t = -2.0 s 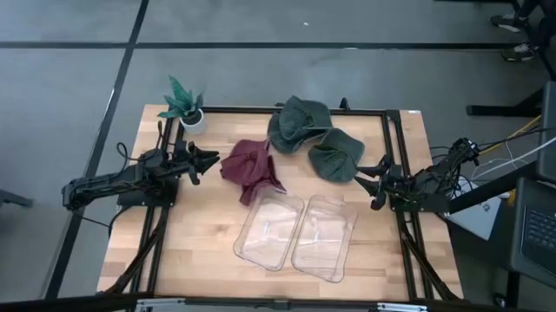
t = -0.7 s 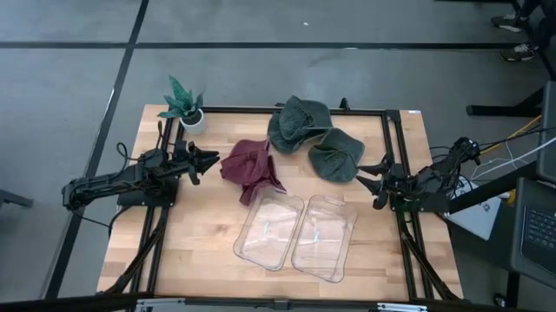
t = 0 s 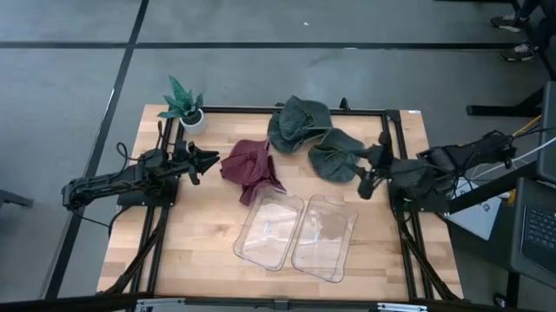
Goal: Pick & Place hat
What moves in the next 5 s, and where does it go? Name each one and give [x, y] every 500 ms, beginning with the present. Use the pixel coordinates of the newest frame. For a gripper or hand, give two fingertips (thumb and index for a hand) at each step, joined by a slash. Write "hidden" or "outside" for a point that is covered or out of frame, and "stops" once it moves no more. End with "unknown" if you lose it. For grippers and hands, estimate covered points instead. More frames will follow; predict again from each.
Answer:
hand on the right: outside outside outside outside outside outside outside outside [332, 310]/[340, 303] [332, 310]/[339, 303] [317, 310]/[336, 301]
robot's right gripper: [343, 161]/[348, 151] [317, 149]/[324, 140] [301, 174]/[308, 171] [310, 156]/[316, 148] [322, 158]/[322, 147] [317, 160]/[316, 149] [307, 151]/[306, 141] [301, 136]/[301, 127] [299, 128]/[299, 120] [302, 133]/[302, 125] [301, 134]/[301, 127]

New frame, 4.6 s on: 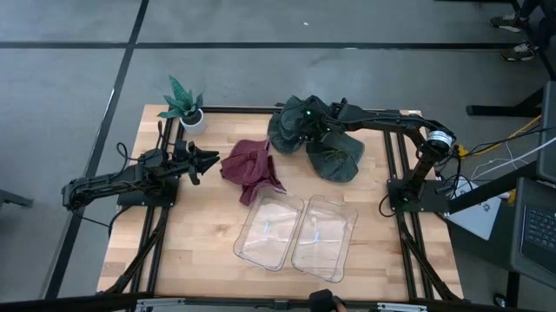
dark green cap: [301, 121] [301, 121] [300, 122] [289, 128] [275, 130] [280, 141] [289, 141] [295, 143] stops
hand on the left: outside outside outside outside [325, 310]/[334, 306] [334, 310]/[347, 302] [342, 310]/[357, 294] [345, 310]/[358, 296] [348, 310]/[360, 304] [316, 310]/[326, 306] [292, 310]/[304, 298]
hand on the right: [332, 310]/[339, 302] [313, 309]/[335, 301] outside outside outside outside outside outside [354, 310]/[362, 293] [327, 310]/[331, 294] [312, 308]/[315, 292]
robot's right gripper: [302, 132]/[302, 124] [301, 134]/[301, 127] [301, 131]/[302, 130] [284, 114]/[284, 113] [270, 117]/[270, 117] [278, 129]/[278, 129] [295, 121]/[295, 120] [315, 127]/[318, 123] [314, 115]/[319, 104] [291, 119]/[291, 106] [282, 127]/[282, 114]

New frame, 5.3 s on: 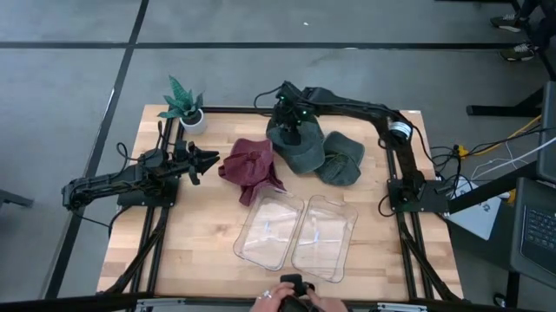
hand on the left: [280, 310]/[294, 291] [292, 309]/[293, 281] [293, 308]/[293, 279] [293, 308]/[293, 278] [290, 309]/[291, 280] [288, 310]/[288, 283] [287, 310]/[287, 282] [288, 310]/[288, 282] outside outside outside
robot's right gripper: [281, 132]/[281, 121] [284, 132]/[284, 123] [284, 135]/[285, 126] [285, 131]/[285, 130] [283, 133]/[284, 127] [285, 136]/[286, 126] [286, 139]/[286, 131] [285, 136]/[285, 136] [284, 138]/[284, 138] [287, 133]/[287, 133] [293, 127]/[293, 127]

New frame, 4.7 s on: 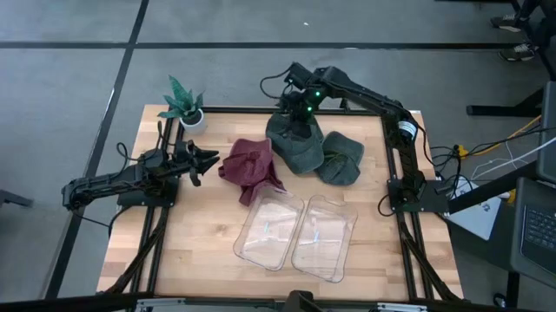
robot's left gripper: [219, 153]/[220, 158] [214, 143]/[213, 145] [236, 136]/[238, 139] [265, 119]/[269, 122] [266, 125]/[270, 126] [266, 130]/[272, 133] [269, 134]/[276, 136] [275, 137]/[279, 138] [282, 139]/[282, 139] [283, 142]/[283, 142] [282, 147]/[282, 147]
robot's right gripper: [287, 129]/[287, 128] [295, 129]/[295, 128] [295, 128]/[295, 128] [303, 125]/[303, 124] [306, 118]/[306, 118] [306, 115]/[306, 115] [305, 115]/[305, 114] [305, 115]/[305, 114] [306, 115]/[306, 115] [300, 119]/[300, 118] [294, 127]/[292, 118]

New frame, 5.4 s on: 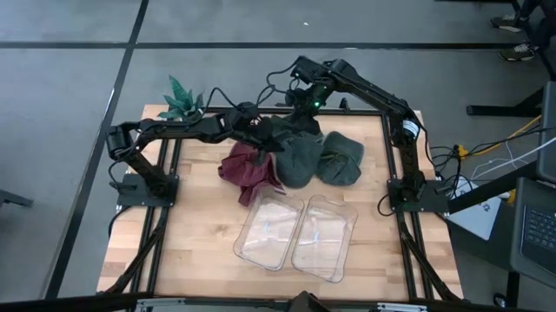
dark green cap: [292, 156] [288, 149] [288, 149] [289, 150] [289, 151] [289, 152] [289, 147] [298, 143] [314, 158] [332, 179] [349, 199]
robot's left gripper: [284, 150]/[284, 150] [280, 144]/[280, 144] [279, 148]/[279, 148] [280, 146]/[280, 146] [280, 146]/[280, 146] [279, 147]/[279, 149] [278, 144]/[279, 151] [274, 134]/[274, 142] [272, 132]/[273, 141] [274, 137]/[275, 145] [279, 160]/[278, 168]
robot's right gripper: [293, 132]/[292, 123] [295, 141]/[294, 134] [290, 137]/[288, 129] [287, 143]/[286, 135] [291, 145]/[290, 140] [292, 144]/[292, 144] [298, 138]/[298, 138] [309, 131]/[309, 131] [324, 134]/[324, 134] [343, 162]/[343, 161] [348, 194]/[348, 194]

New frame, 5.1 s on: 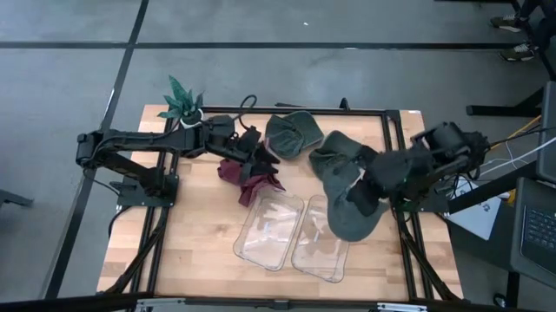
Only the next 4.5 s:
dark green cap: [353, 203] [340, 223] [336, 226] [333, 222] [328, 222] [328, 226] [328, 227] [328, 229] stops
robot's left gripper: [279, 163]/[277, 171] [276, 176]/[271, 184] [276, 176]/[271, 184] [276, 175]/[272, 184] stops
robot's right gripper: [346, 197]/[347, 197] [329, 218]/[329, 217] [330, 218]/[331, 218] [322, 216]/[322, 216] [322, 220]/[323, 220] [334, 229]/[340, 228] [344, 234]/[356, 231] [338, 241]/[351, 236] [331, 231]/[344, 226] [318, 199]/[328, 191]

